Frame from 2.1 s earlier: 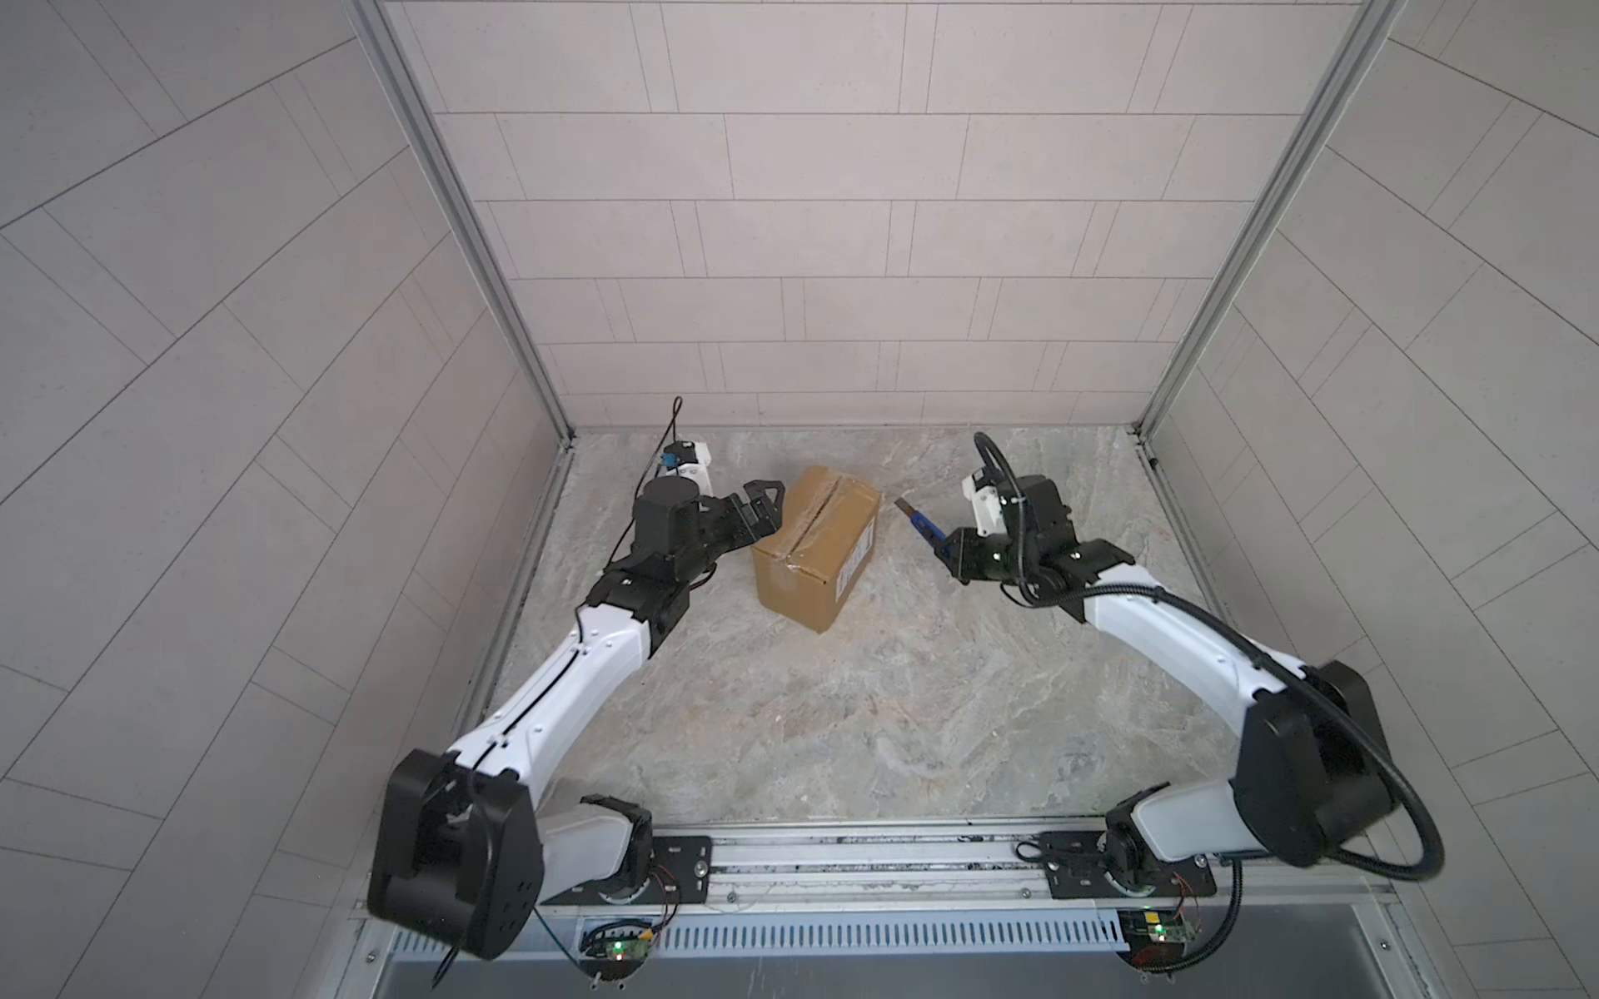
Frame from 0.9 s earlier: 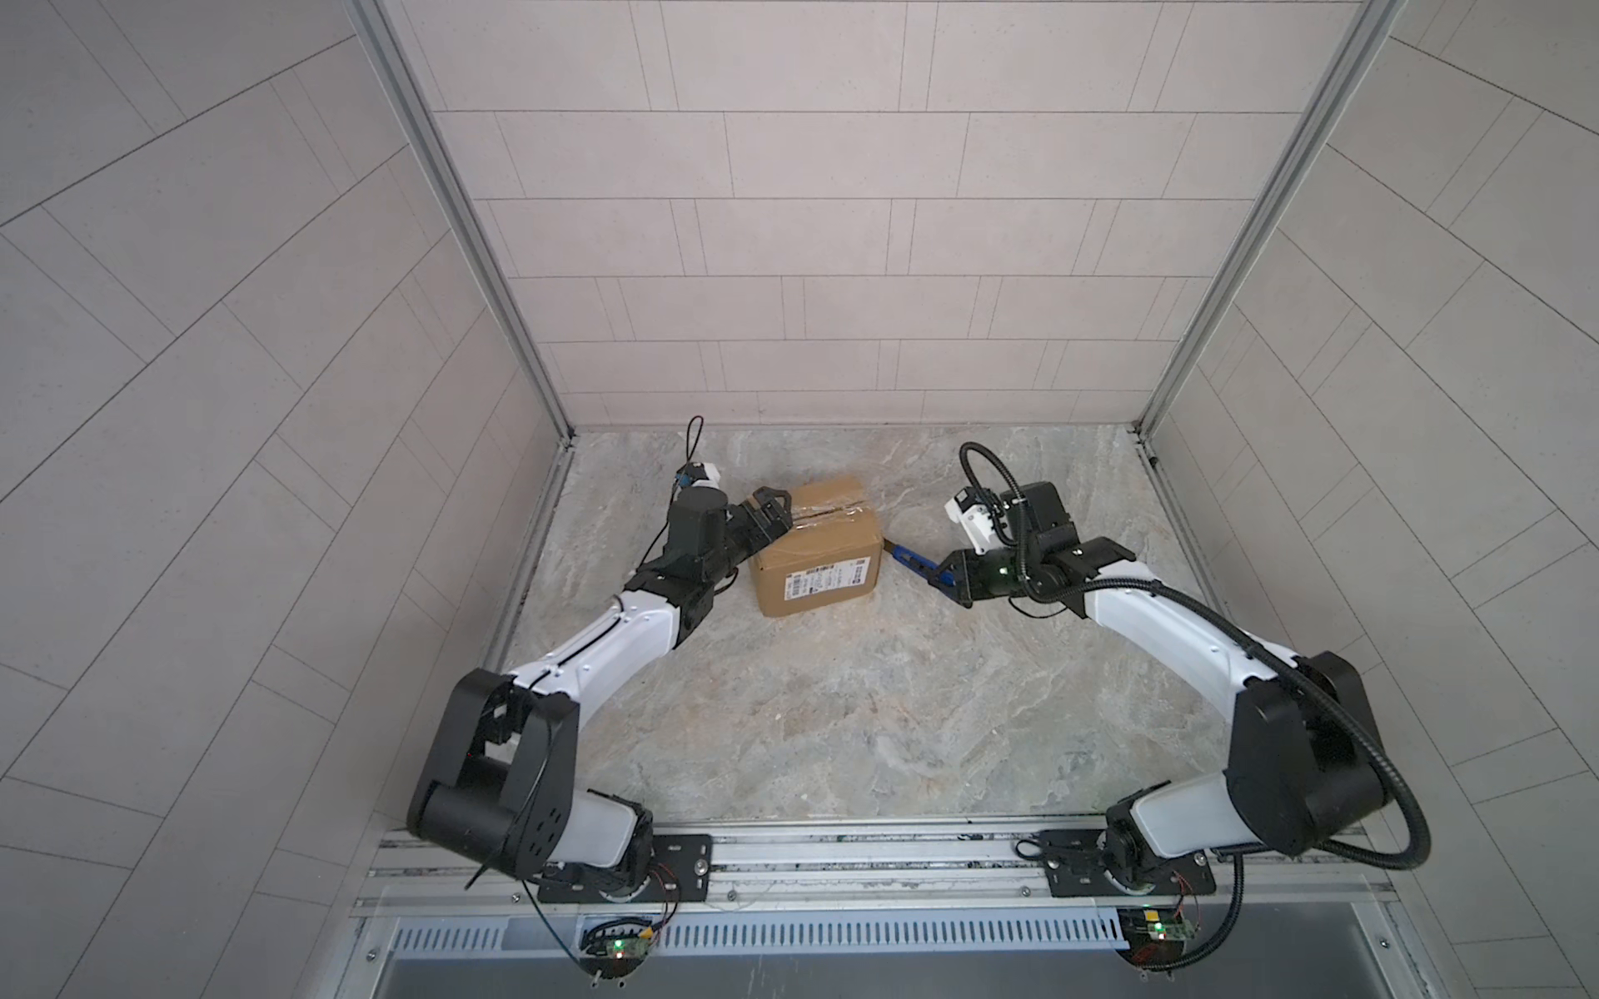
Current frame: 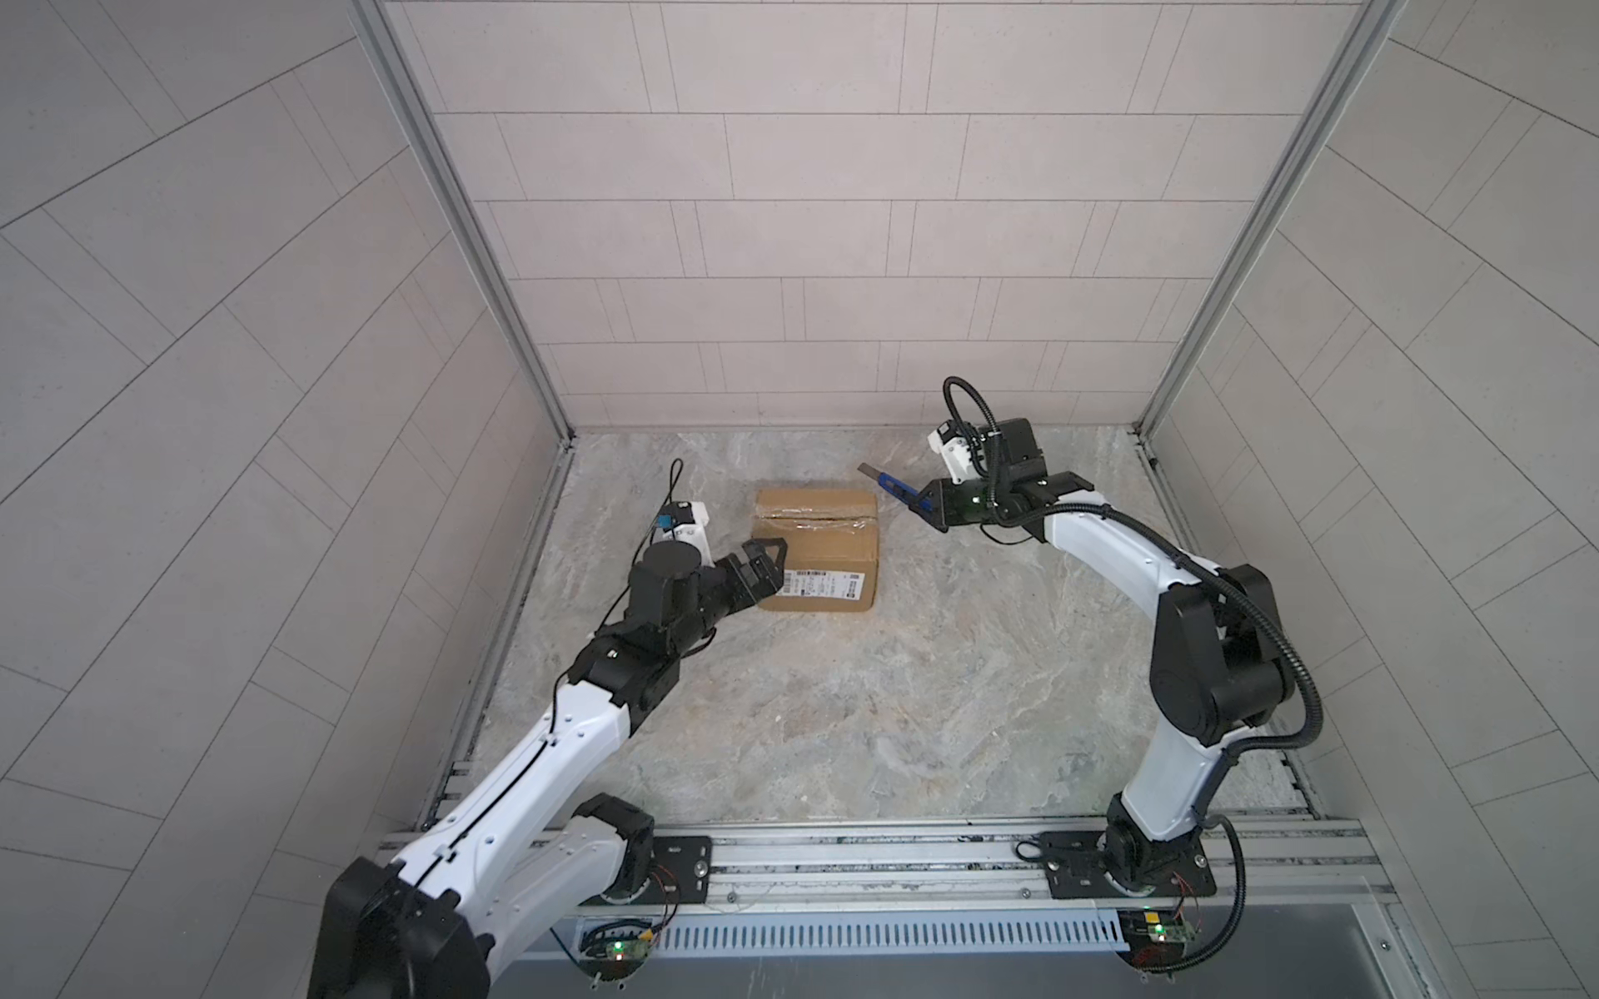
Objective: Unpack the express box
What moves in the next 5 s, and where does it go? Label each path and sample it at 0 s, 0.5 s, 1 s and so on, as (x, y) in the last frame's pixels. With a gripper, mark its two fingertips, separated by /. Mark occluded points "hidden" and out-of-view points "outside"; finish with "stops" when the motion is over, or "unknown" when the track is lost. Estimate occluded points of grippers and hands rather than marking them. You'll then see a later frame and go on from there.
blue utility knife: (902, 495) (907, 527) (927, 569) (950, 548) (918, 542) (943, 564) (934, 590) stops
left gripper: (784, 542)/(782, 577) (795, 562)/(792, 592) (792, 512)/(795, 539) (797, 498)/(799, 528) (814, 506)/(812, 536) (809, 503)/(809, 533) (810, 512)/(807, 542) stops
right gripper: (924, 495)/(917, 514) (927, 522)/(919, 539) (957, 577)/(949, 594) (973, 561)/(963, 576) (946, 551)/(938, 568) (972, 582)/(962, 598) (959, 601)/(949, 618) stops

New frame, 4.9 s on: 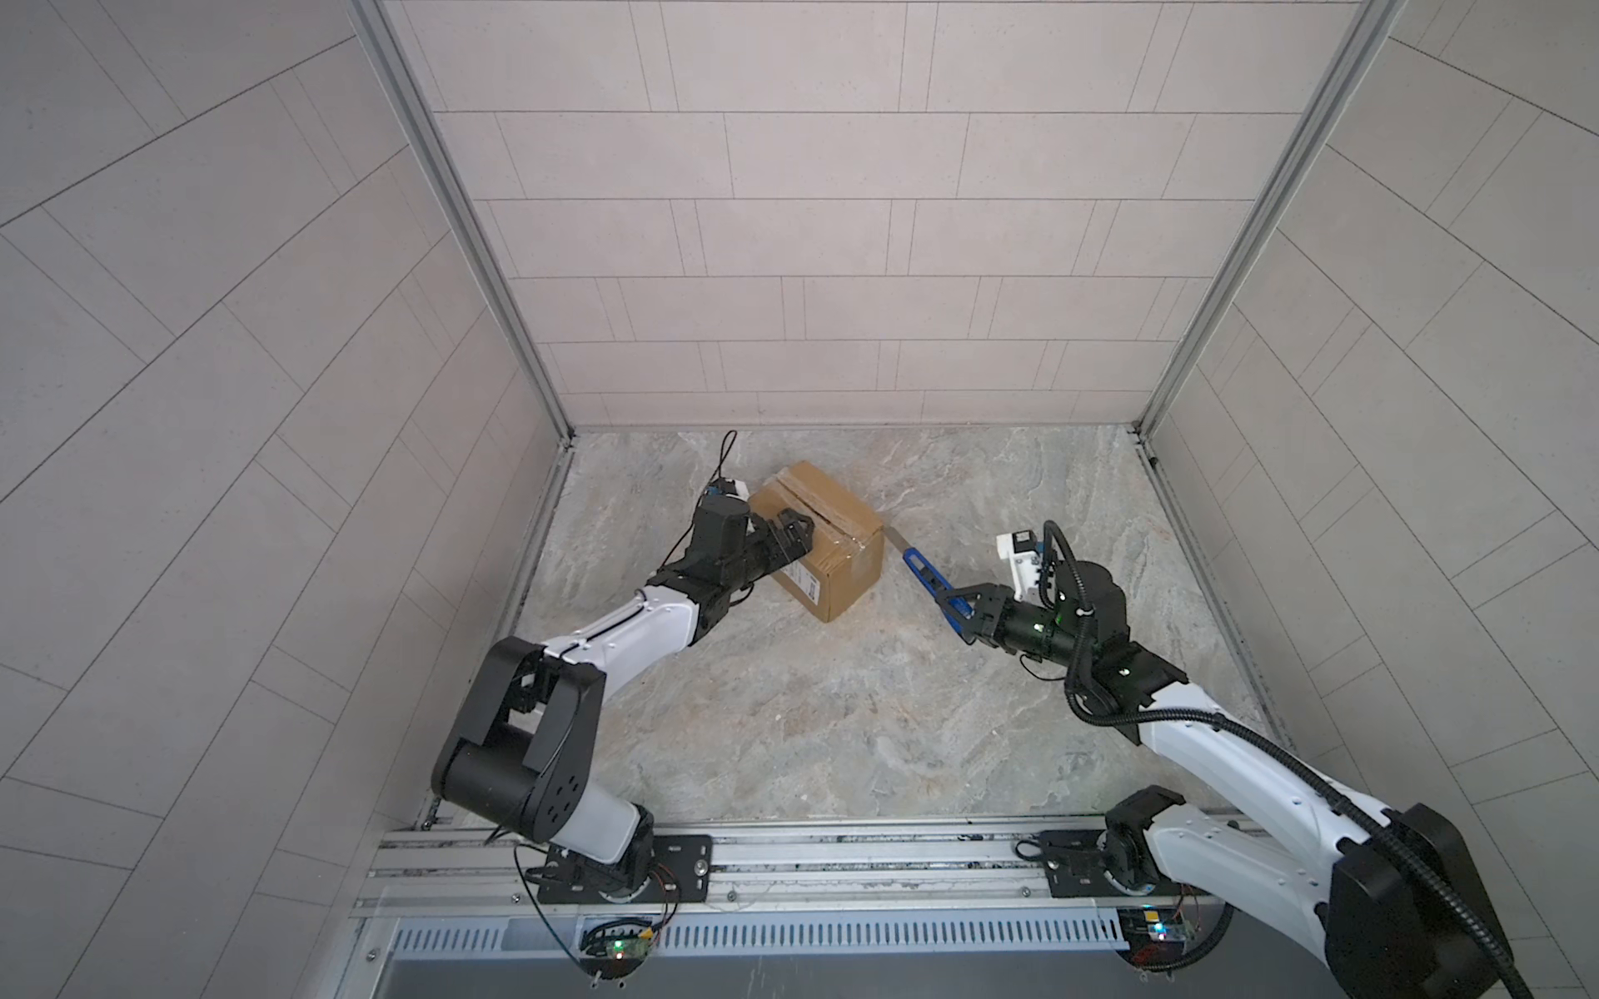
blue utility knife: (932, 584) (932, 584) (928, 582) (924, 582) (918, 583) (912, 584) (902, 584) (884, 593) (882, 589) stops
right gripper: (957, 594)/(947, 612) (957, 594)/(947, 612) (953, 592)/(943, 609) (949, 592)/(939, 609) (943, 592)/(933, 609) (937, 592)/(927, 609) (927, 589)/(917, 607) (909, 598)/(899, 616) (907, 594)/(897, 611) stops

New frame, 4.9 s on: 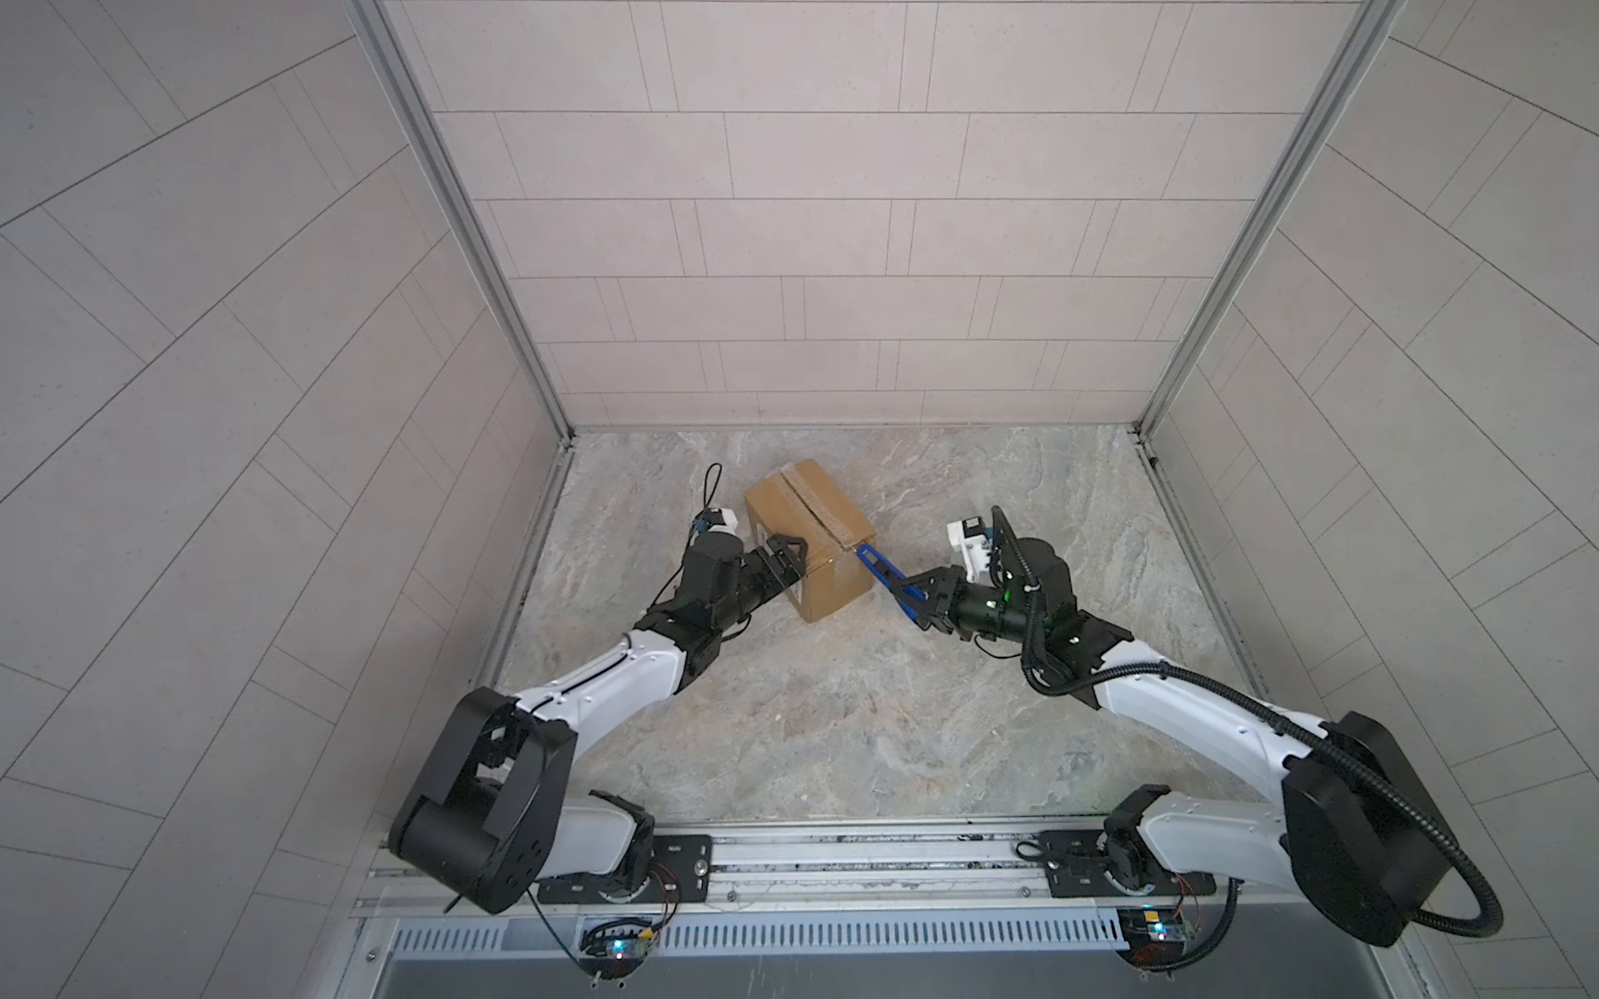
blue utility knife: (884, 577) (878, 579) (874, 581) (871, 581) (867, 579) (865, 579) (863, 578) (860, 581) (857, 586) (850, 590) (850, 599)
right gripper: (909, 582)/(899, 599) (903, 582)/(893, 599) (899, 585)/(889, 602) (896, 587)/(886, 604) (892, 587)/(882, 604) (890, 585)/(880, 603) (888, 584)/(876, 602) (882, 589)/(870, 605) (878, 592)/(866, 607) (872, 596)/(859, 611) (873, 605)/(860, 620)

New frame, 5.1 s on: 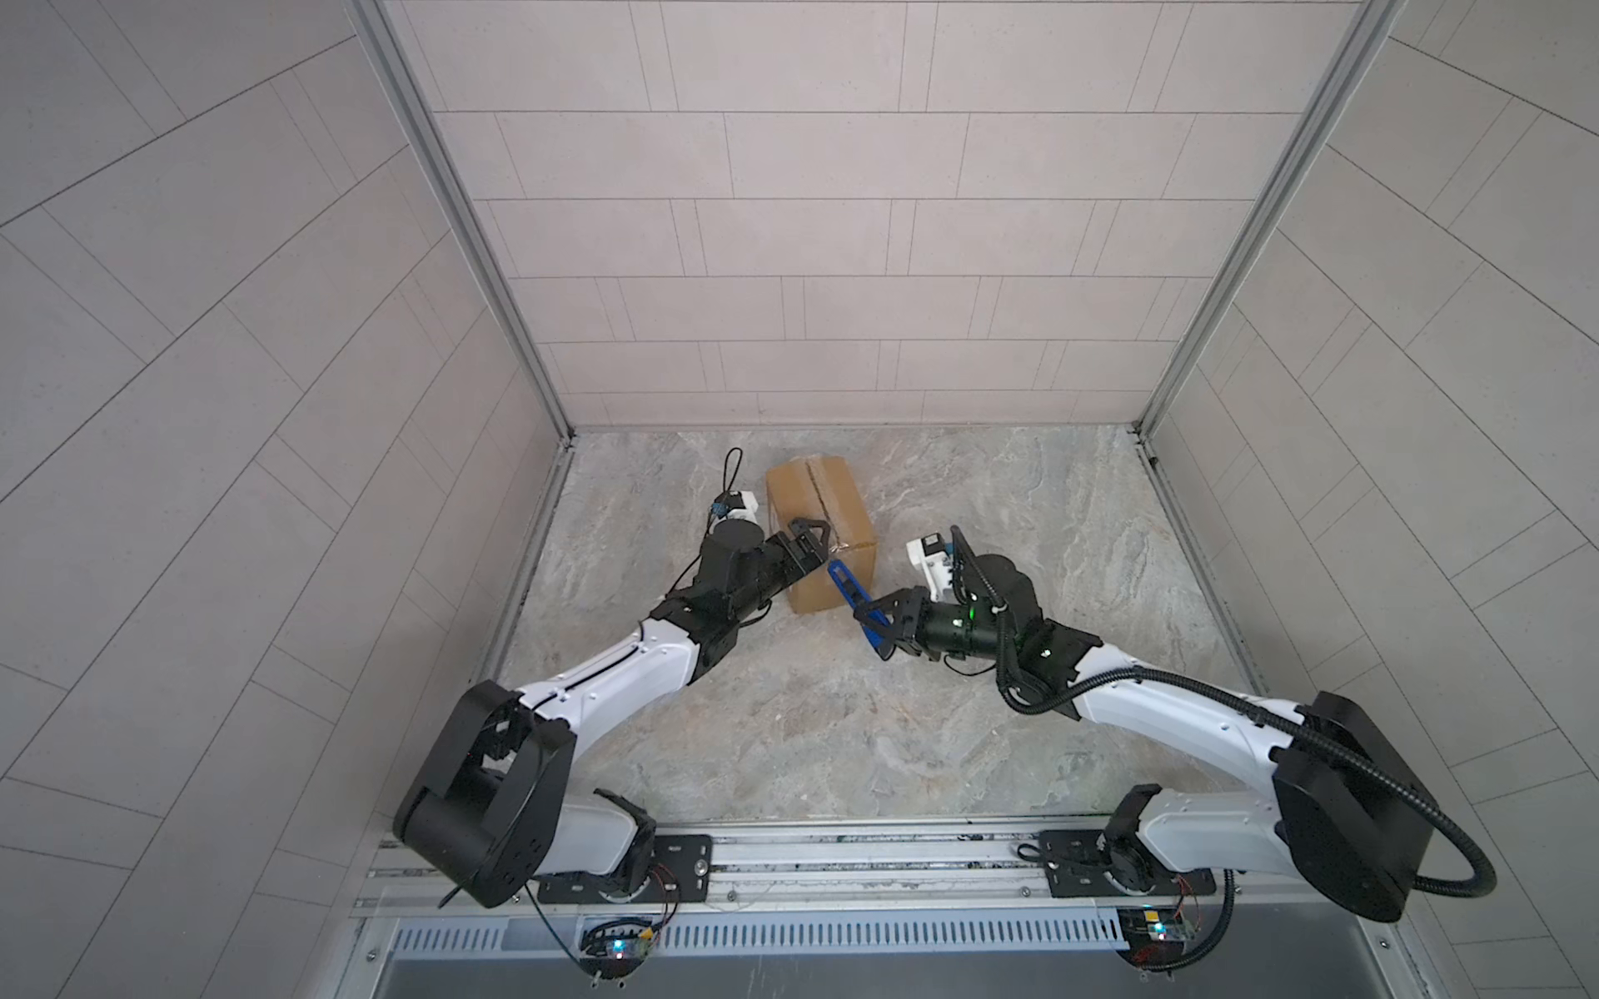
blue utility knife: (855, 602) (899, 609) (904, 564) (887, 582) (882, 577) (882, 577) (876, 577) (874, 577) (879, 579) (859, 569) (877, 587)
right gripper: (877, 607)/(864, 622) (922, 624)/(909, 637) (929, 584)/(917, 597) (912, 597)/(899, 609) (904, 592)/(892, 604) (902, 592)/(890, 604) (896, 594)/(883, 606) (894, 594)/(882, 607) (899, 597)/(887, 609) (877, 587)/(864, 599) (897, 599)/(884, 612)

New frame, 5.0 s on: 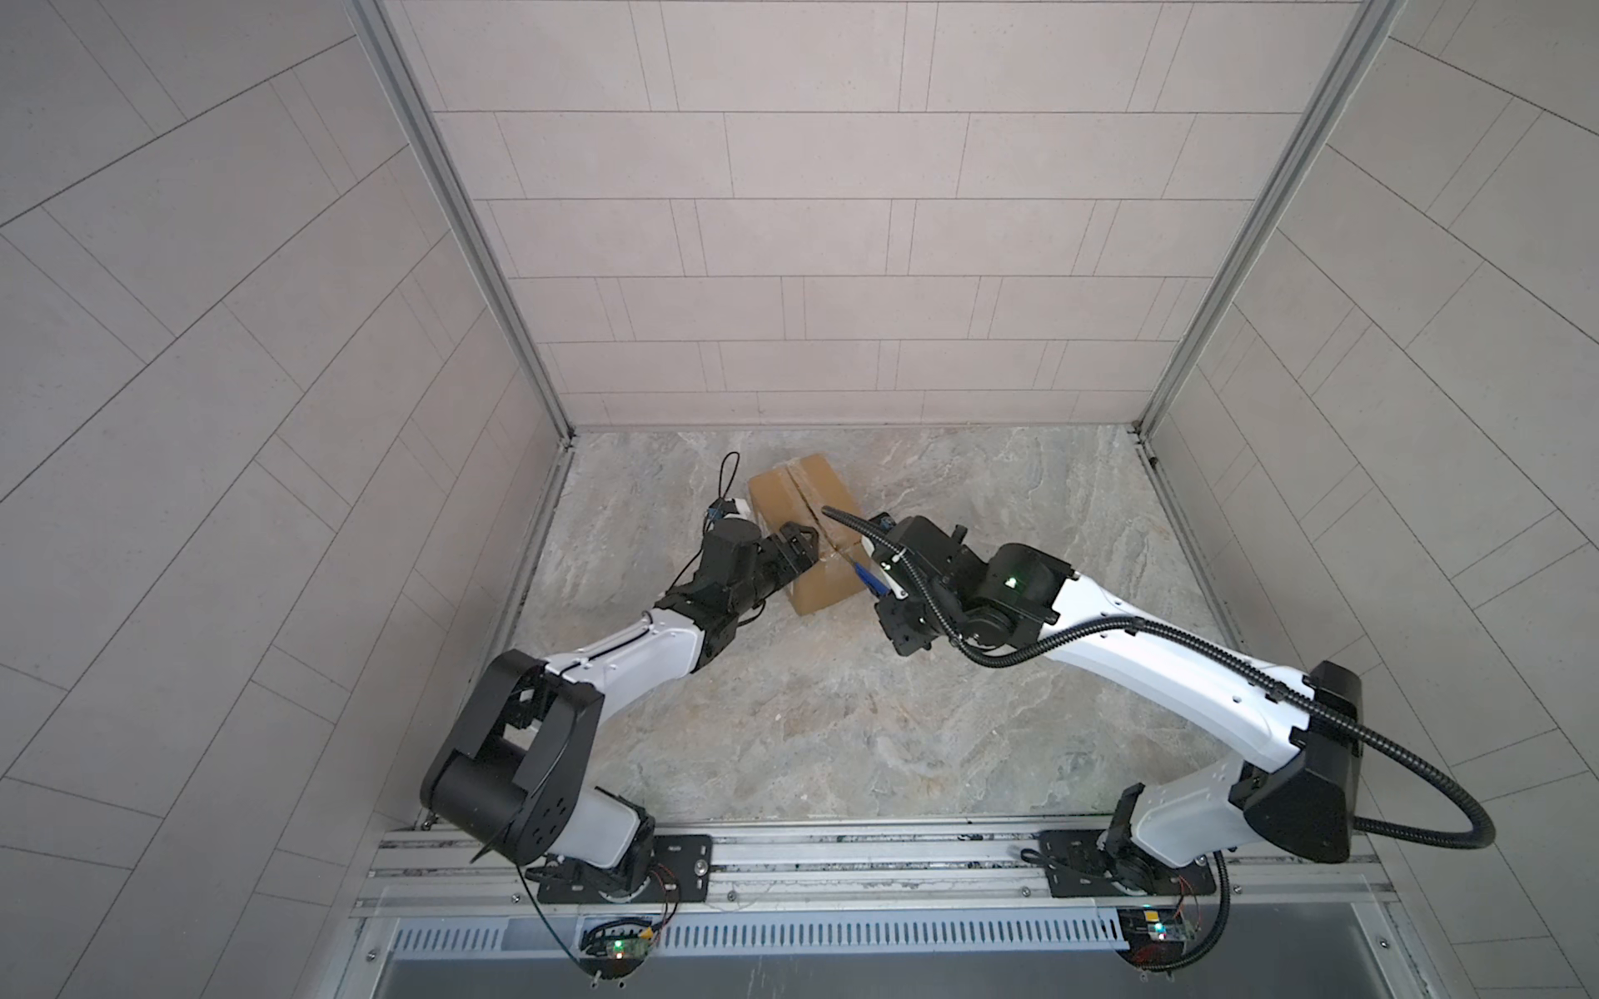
blue utility knife: (877, 587) (939, 578) (952, 579) (928, 565) (901, 553) (873, 570) (861, 570) hidden hidden hidden hidden
right gripper: (897, 599)/(884, 612) (959, 592)/(947, 603) (971, 591)/(958, 601) (950, 579)/(937, 590) (926, 573)/(914, 586) (894, 590)/(881, 602) (881, 592)/(868, 604) (871, 590)/(858, 602) (857, 583)/(845, 595) (855, 582)/(842, 595) (845, 570)/(833, 583)

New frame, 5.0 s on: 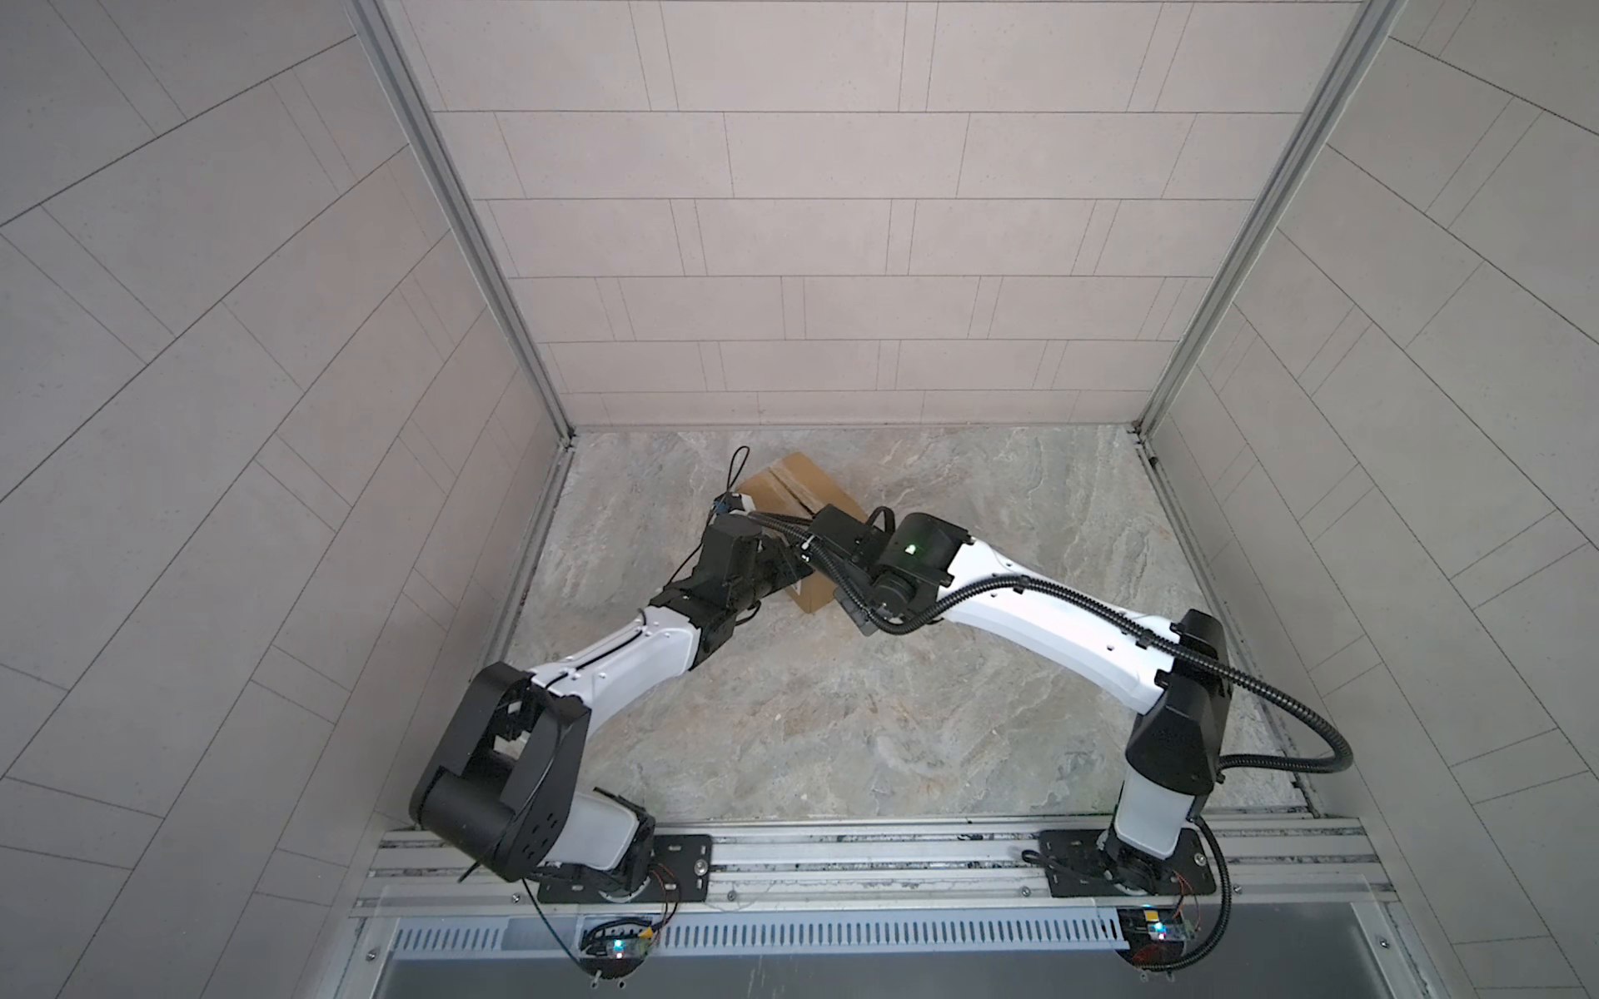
blue utility knife: hidden hidden (890, 587) (949, 572) (947, 550) stops
left gripper: (812, 537)/(812, 569) (812, 534)/(812, 567) (809, 529)/(809, 562) (795, 514)/(795, 547) (771, 525)/(775, 561) (751, 544)/(760, 582) (754, 541)/(763, 577) (772, 526)/(778, 559) (788, 510)/(794, 542) stops
right gripper: (844, 569)/(832, 582) (877, 589)/(864, 602) (912, 609)/(899, 622) (968, 589)/(956, 599) (963, 561)/(950, 571) (947, 552)/(933, 562) (943, 537)/(928, 547) (933, 500)/(918, 510) (863, 512)/(851, 524) (825, 528)/(816, 543) (827, 519)/(819, 534)

